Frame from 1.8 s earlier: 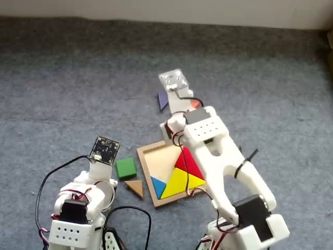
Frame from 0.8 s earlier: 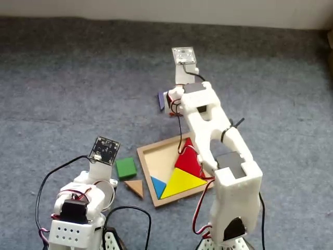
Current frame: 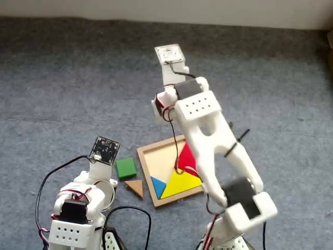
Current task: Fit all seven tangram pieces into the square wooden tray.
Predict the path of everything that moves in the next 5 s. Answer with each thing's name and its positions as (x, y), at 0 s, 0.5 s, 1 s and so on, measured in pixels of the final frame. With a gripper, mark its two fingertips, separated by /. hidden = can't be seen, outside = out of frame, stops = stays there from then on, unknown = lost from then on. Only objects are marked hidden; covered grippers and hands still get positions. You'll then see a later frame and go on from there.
green square piece: (126, 168) (126, 168) (126, 168) (126, 168) (126, 168) (126, 168) (126, 168) (126, 168) hidden hidden (122, 154)
left gripper: (106, 195)/(109, 196) (106, 195)/(109, 196) (107, 195)/(111, 197) (107, 193)/(111, 195) (106, 187)/(109, 191) (107, 178)/(111, 183) (115, 168)/(122, 179) (119, 162)/(127, 178) (120, 157)/(126, 171) (121, 151)/(125, 163) (119, 147)/(124, 163)
right gripper: (168, 115)/(182, 111) (206, 155)/(220, 153) (216, 163)/(235, 168) (220, 166)/(240, 177) (219, 167)/(239, 180) (219, 171)/(239, 181) (219, 176)/(237, 182) stops

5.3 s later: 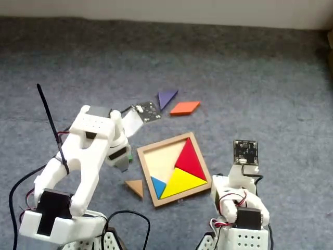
green square piece: (122, 153) (122, 151) (122, 148) (121, 146) hidden hidden hidden hidden hidden (160, 162) (163, 165)
left gripper: (116, 146)/(124, 170) (117, 143)/(125, 166) (118, 140)/(126, 161) (118, 137)/(126, 156) (117, 129)/(124, 146) (129, 125)/(136, 141) (147, 145)/(159, 157) (151, 154)/(165, 163) (151, 156)/(166, 165) (152, 157)/(167, 166) (153, 160)/(164, 168)

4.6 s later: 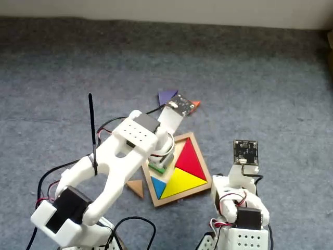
green square piece: (160, 162) (163, 166) (167, 168) (171, 166) (170, 168) (166, 174) stops
left gripper: (152, 158)/(168, 167) (153, 161)/(163, 168) (155, 163)/(159, 169) (158, 161)/(162, 166) (158, 163)/(162, 169) (152, 171)/(156, 176) (141, 177)/(146, 185) (135, 182)/(141, 197) (134, 179)/(142, 200) (134, 177)/(141, 200) (135, 175)/(140, 195)

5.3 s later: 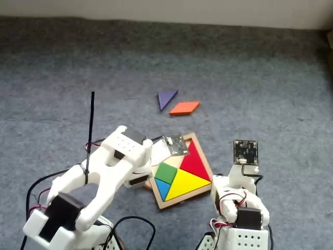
green square piece: (166, 173) (166, 173) (166, 173) (166, 173) (166, 173) (167, 173) (169, 171) (172, 169) stops
small tan triangle piece: (144, 182) (143, 182) (142, 181) (142, 181) (145, 186) (147, 187) (148, 185) (150, 183) (146, 176) (140, 166) (136, 163)
square wooden tray: (177, 170) (177, 170) (177, 170) (177, 170) (177, 170) (178, 169) (181, 167) (183, 166) stops
large red triangle piece: (194, 163) (194, 163) (194, 163) (194, 163) (194, 163) (194, 162) (197, 160) (199, 158) stops
large yellow triangle piece: (185, 184) (185, 184) (185, 184) (185, 184) (185, 184) (186, 183) (188, 181) (191, 179) stops
small blue triangle piece: (163, 189) (163, 189) (163, 189) (163, 189) (163, 189) (164, 188) (166, 186) (169, 184) stops
left gripper: (136, 174)/(139, 186) (131, 175)/(136, 188) (126, 175)/(132, 190) (131, 178)/(137, 194) (137, 179)/(142, 194) (139, 179)/(144, 193) (146, 176)/(151, 188) (154, 172)/(160, 182) (149, 166)/(156, 176) (135, 158)/(144, 169) (130, 154)/(143, 169)

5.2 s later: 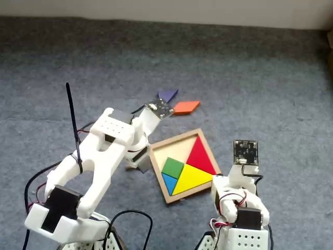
small tan triangle piece: (136, 163) (136, 164) (149, 158) (149, 159) hidden hidden (147, 159) (146, 160) (147, 159) hidden hidden
left gripper: (131, 154)/(145, 171) (132, 156)/(143, 176) (142, 152)/(147, 162) (142, 149)/(148, 159) (141, 156)/(150, 165) (143, 157)/(154, 165) (148, 154)/(158, 162) (153, 151)/(161, 160) (159, 151)/(166, 161) (166, 152)/(176, 162) (166, 151)/(183, 162)

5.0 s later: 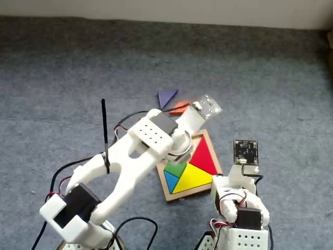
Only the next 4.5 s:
green square piece: (175, 167) (175, 167) (175, 167) (177, 167) (177, 167) (177, 167) (180, 165) (183, 164) stops
small tan triangle piece: hidden (163, 153) (163, 153) (166, 152) (165, 152) (165, 152) (171, 150) (177, 148) stops
square wooden tray: (187, 165) (187, 165) (187, 165) (188, 165) (188, 165) (188, 165) (191, 164) (194, 163) stops
large red triangle piece: (203, 158) (203, 158) (203, 158) (204, 158) (204, 158) (204, 158) (207, 158) (210, 158) stops
left gripper: (166, 151)/(183, 162) (156, 144)/(166, 162) (140, 147)/(148, 162) (149, 151)/(157, 161) (163, 143)/(172, 153) (142, 137)/(149, 148) (157, 139)/(163, 150) (172, 142)/(177, 152) (170, 147)/(175, 159) (167, 146)/(171, 157)

